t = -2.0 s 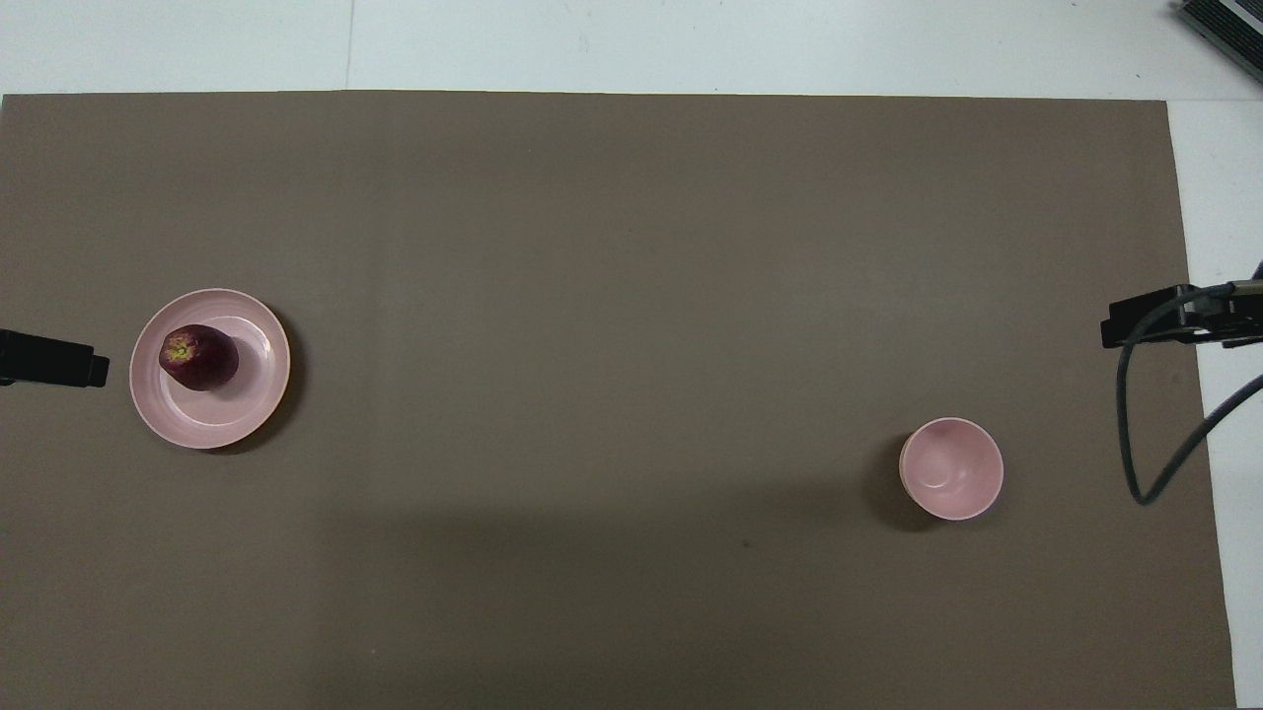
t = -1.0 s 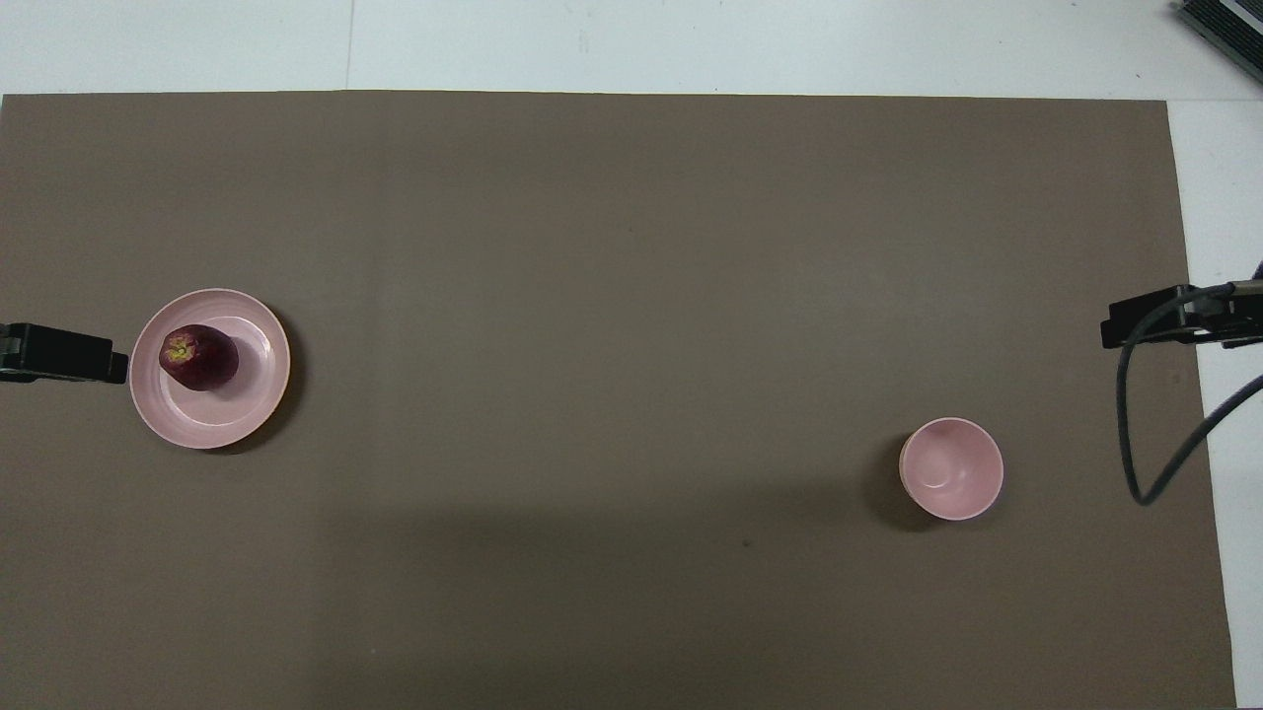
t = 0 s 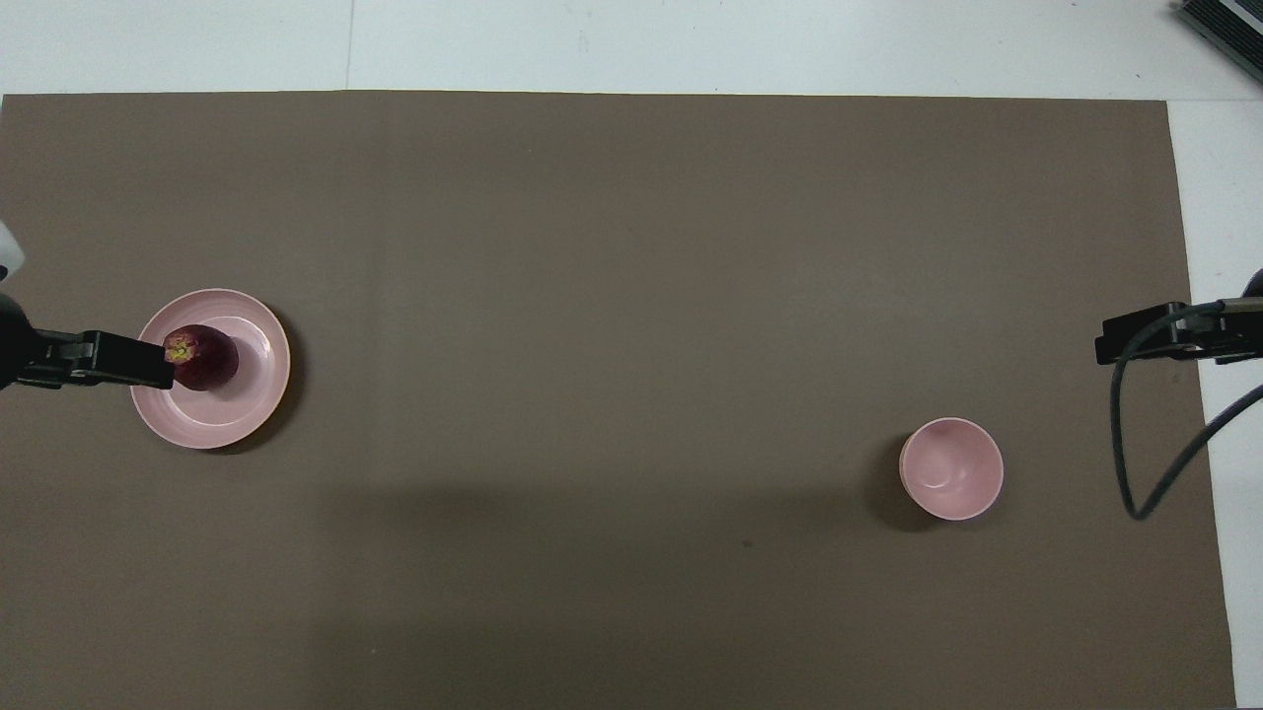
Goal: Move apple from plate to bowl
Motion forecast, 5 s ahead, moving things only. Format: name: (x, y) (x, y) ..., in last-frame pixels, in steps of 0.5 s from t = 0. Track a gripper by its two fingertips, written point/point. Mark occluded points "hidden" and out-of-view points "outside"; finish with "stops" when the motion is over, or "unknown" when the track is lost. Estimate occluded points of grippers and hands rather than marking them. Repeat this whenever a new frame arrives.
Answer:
dark red apple: (199, 357) (199, 357) (199, 357) (199, 357) (199, 357) (209, 342) (206, 329) (248, 353) (302, 396) (374, 434) (432, 436)
robot's left gripper: (162, 376)/(59, 379) (149, 326)/(53, 334) (186, 315)/(107, 323) (223, 343)/(152, 351) (230, 357)/(175, 362) (233, 344)/(180, 347) (230, 329)/(177, 328) (273, 359)/(227, 354) (327, 414)/(292, 407) (401, 457)/(369, 445) (461, 438)/(424, 432)
robot's right gripper: (1207, 356)/(1097, 356) (1146, 371)/(1046, 369) (1096, 383)/(1006, 378) (1025, 395)/(948, 386) (940, 393)/(872, 380) (849, 395)/(783, 373) (769, 415)/(703, 387) (695, 416)/(634, 385) (650, 424)/(591, 374) (572, 439)/(527, 361) (523, 468)/(488, 378)

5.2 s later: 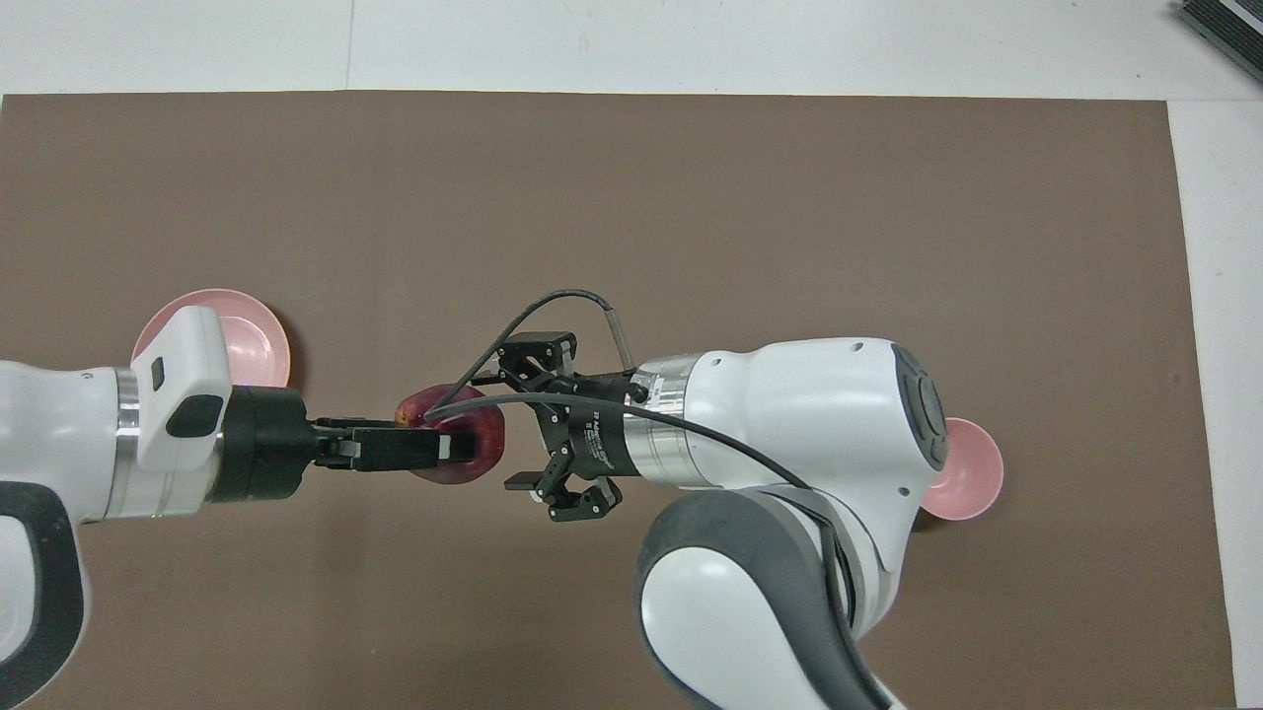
dark red apple: (452, 434) (479, 439) (488, 434) (527, 419) (643, 395) (790, 395) (900, 423) (937, 447) (947, 469) stops
robot's left gripper: (468, 442)/(430, 437) (494, 450)/(453, 447) (505, 452)/(463, 453) (511, 459)/(440, 471) (349, 452)/(250, 460) (172, 396)/(58, 388) (160, 346)/(47, 335) (157, 336)/(47, 328) (145, 339)/(33, 333) (136, 349)/(23, 343) (136, 351)/(23, 345)
robot's right gripper: (513, 478)/(482, 385) (498, 484)/(476, 400) (506, 487)/(483, 403) (538, 458)/(515, 385) (656, 422)/(623, 354) (822, 408)/(773, 356) (939, 425)/(879, 393) (1008, 448)/(951, 424) (993, 468)/(935, 444) (1051, 418)/(969, 401) (1137, 345)/(1040, 344)

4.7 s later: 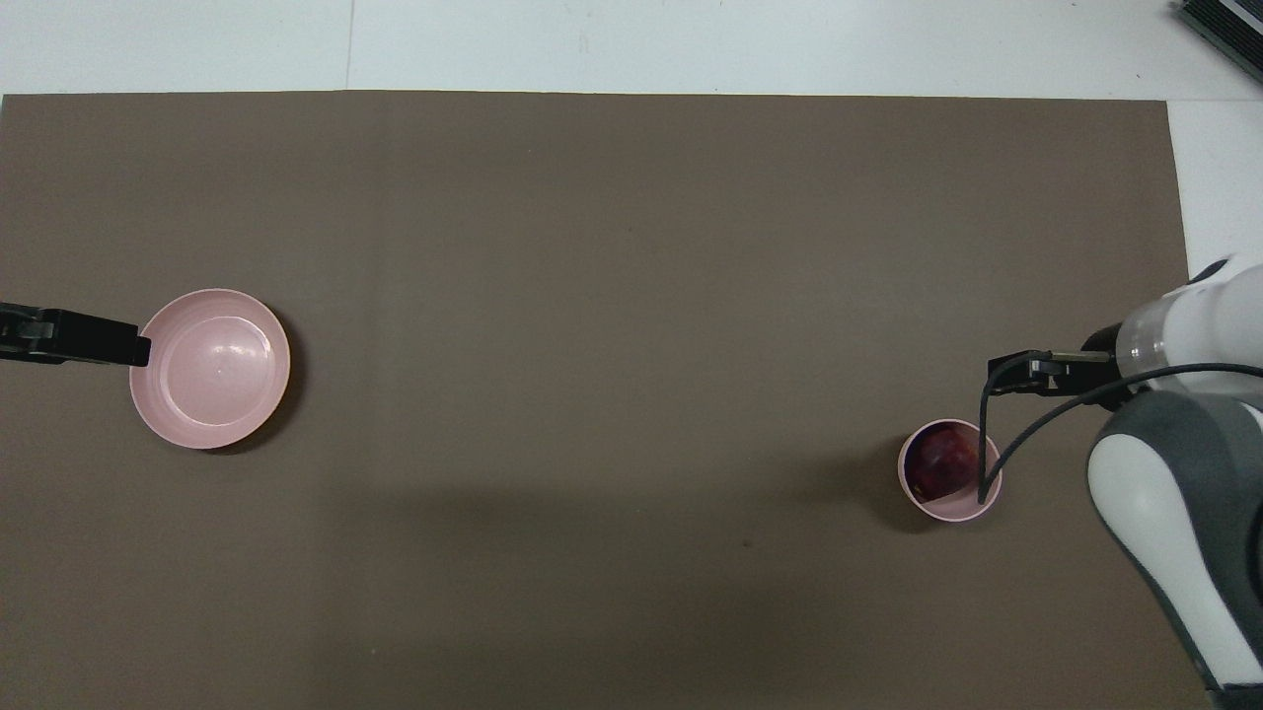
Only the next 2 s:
robot's right gripper: (1080, 394)/(993, 385) (1170, 338)/(1067, 338) (1230, 355)/(1116, 353) (1222, 367)/(1107, 366) (1222, 367)/(1108, 367)

